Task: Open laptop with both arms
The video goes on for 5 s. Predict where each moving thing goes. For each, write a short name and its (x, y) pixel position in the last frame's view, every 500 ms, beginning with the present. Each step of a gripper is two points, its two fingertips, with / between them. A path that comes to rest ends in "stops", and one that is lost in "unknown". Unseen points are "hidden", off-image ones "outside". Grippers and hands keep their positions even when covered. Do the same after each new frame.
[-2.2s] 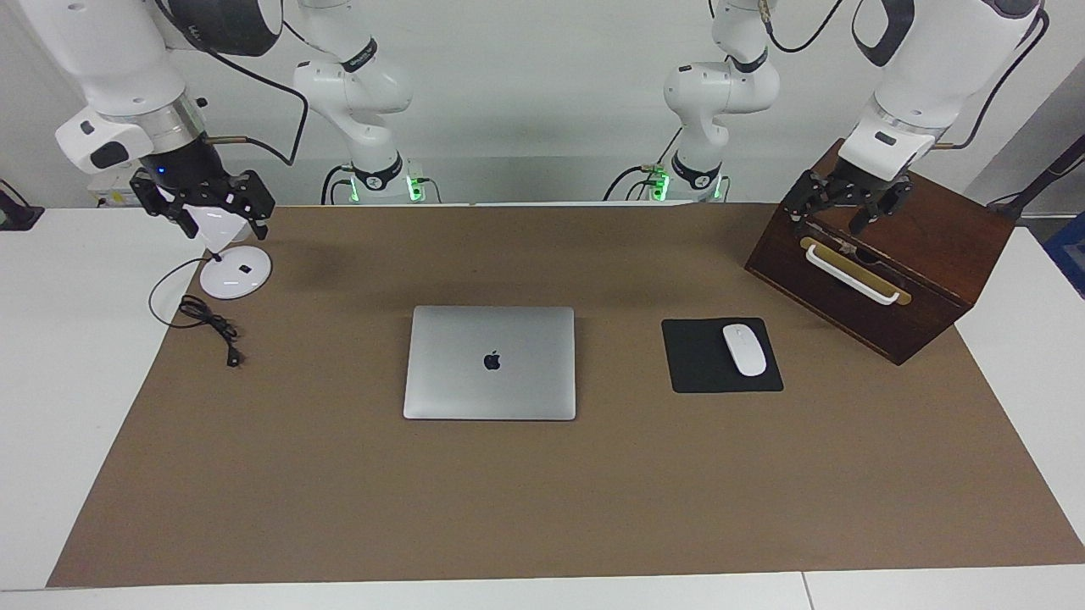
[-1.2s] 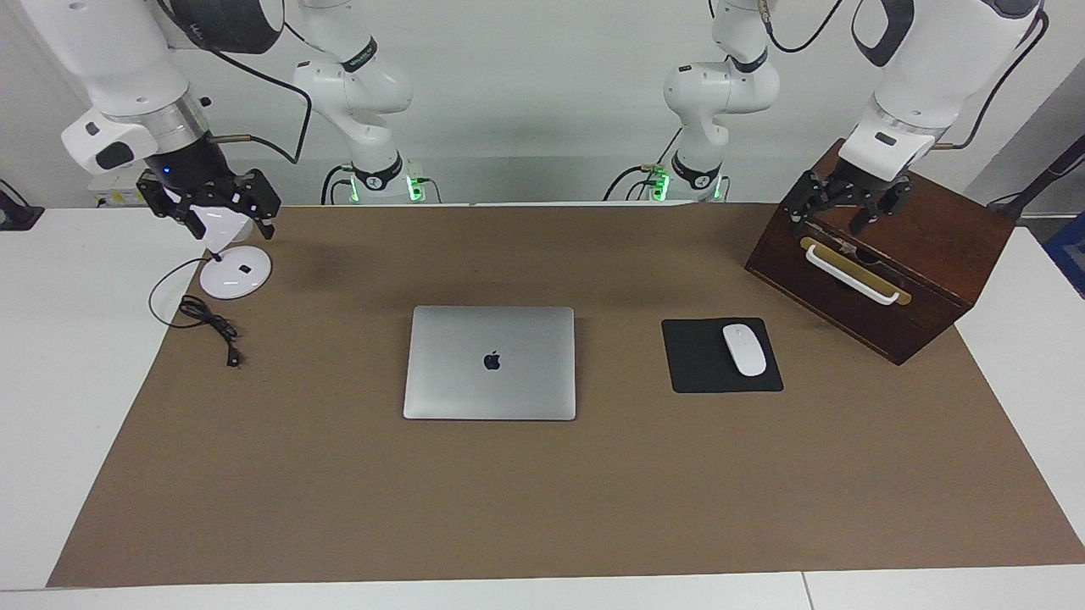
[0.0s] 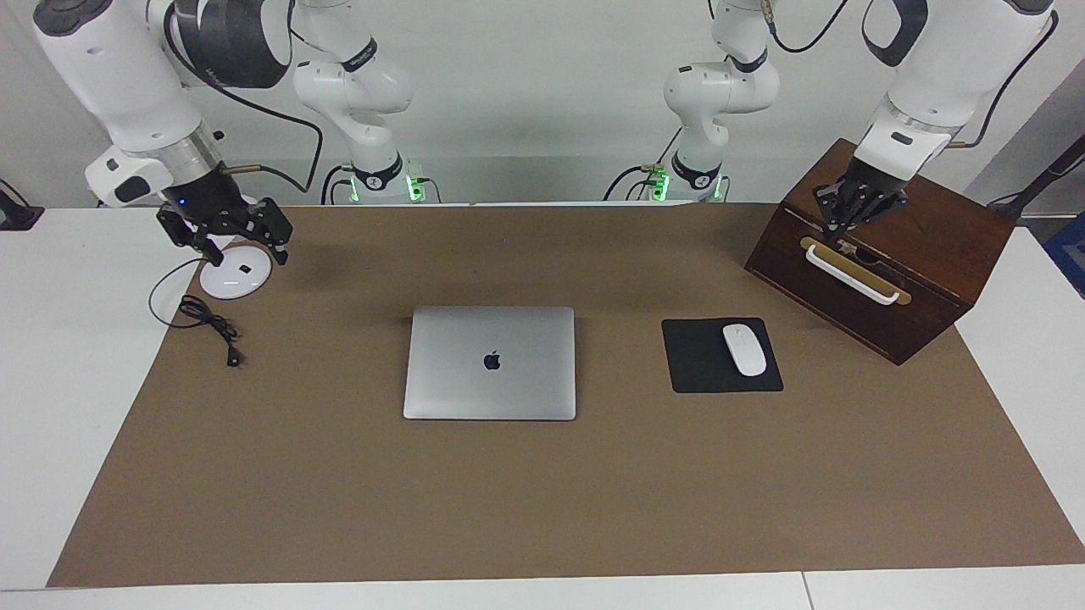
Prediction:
robot's left gripper: (829, 236)/(835, 236) (826, 255)/(826, 255) (778, 274)/(779, 275) (727, 277)/(727, 277) (682, 281)/(683, 282) (632, 296)/(632, 296) (598, 306)/(599, 306) (584, 320)/(584, 320) (576, 327)/(577, 327) (569, 330)/(569, 330) (567, 333)/(568, 333)
robot's right gripper: (220, 261)/(280, 260) (278, 296)/(322, 293) (355, 307)/(384, 310) (414, 294)/(434, 300) (458, 282)/(474, 289) (484, 272)/(496, 280) (485, 278)/(497, 288) (474, 284)/(486, 295) (464, 292)/(475, 303) (454, 300)/(465, 312) (452, 309)/(462, 321)

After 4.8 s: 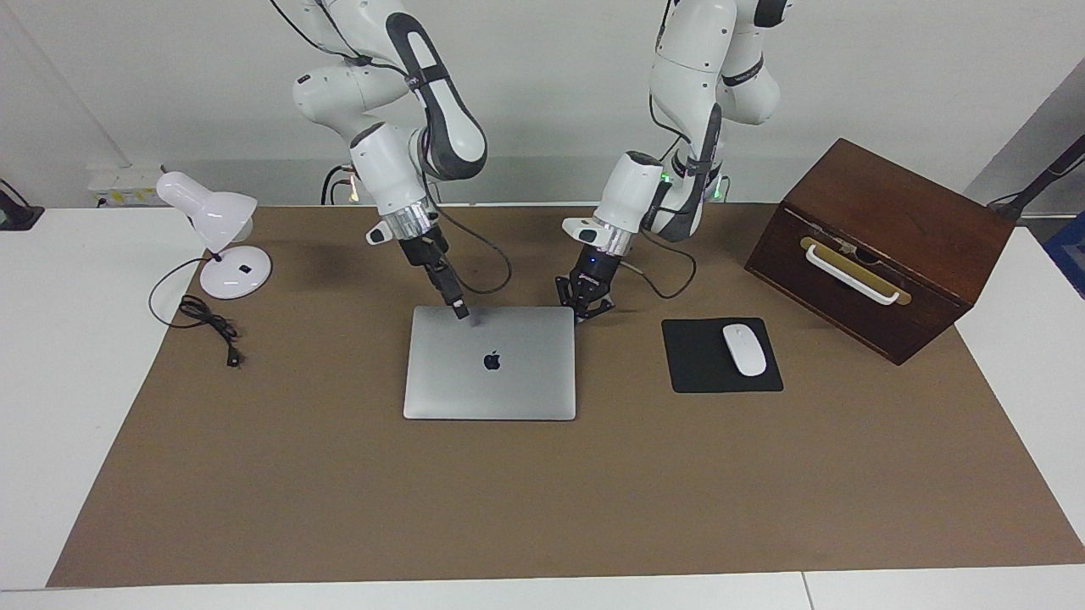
robot's right gripper: (452, 304)/(464, 316) (451, 313)/(462, 326) (452, 314)/(463, 327) (455, 316)/(466, 328) (466, 324)/(478, 334) (477, 333)/(489, 341) (487, 344)/(497, 348) (478, 365)/(486, 369) (480, 375)/(493, 377) (440, 397)/(467, 395) (345, 410)/(388, 400)

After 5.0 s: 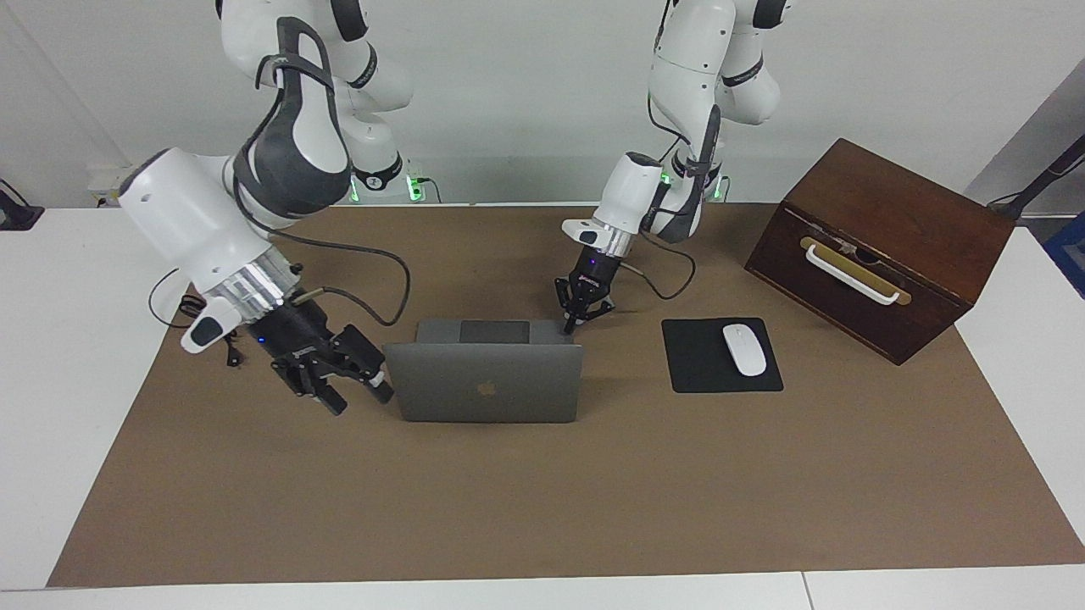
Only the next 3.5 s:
robot's left gripper: (568, 335)/(568, 335) (585, 320)/(585, 320) (637, 288)/(641, 290) (683, 261)/(731, 273) (769, 255)/(821, 259) (826, 240)/(878, 238) (834, 221)/(890, 221) unknown
robot's right gripper: (345, 410)/(388, 400) (265, 365)/(320, 353) (224, 263)/(289, 254) (239, 241)/(300, 237) (224, 233)/(286, 230) (220, 225)/(283, 223) (220, 223)/(284, 221) unknown

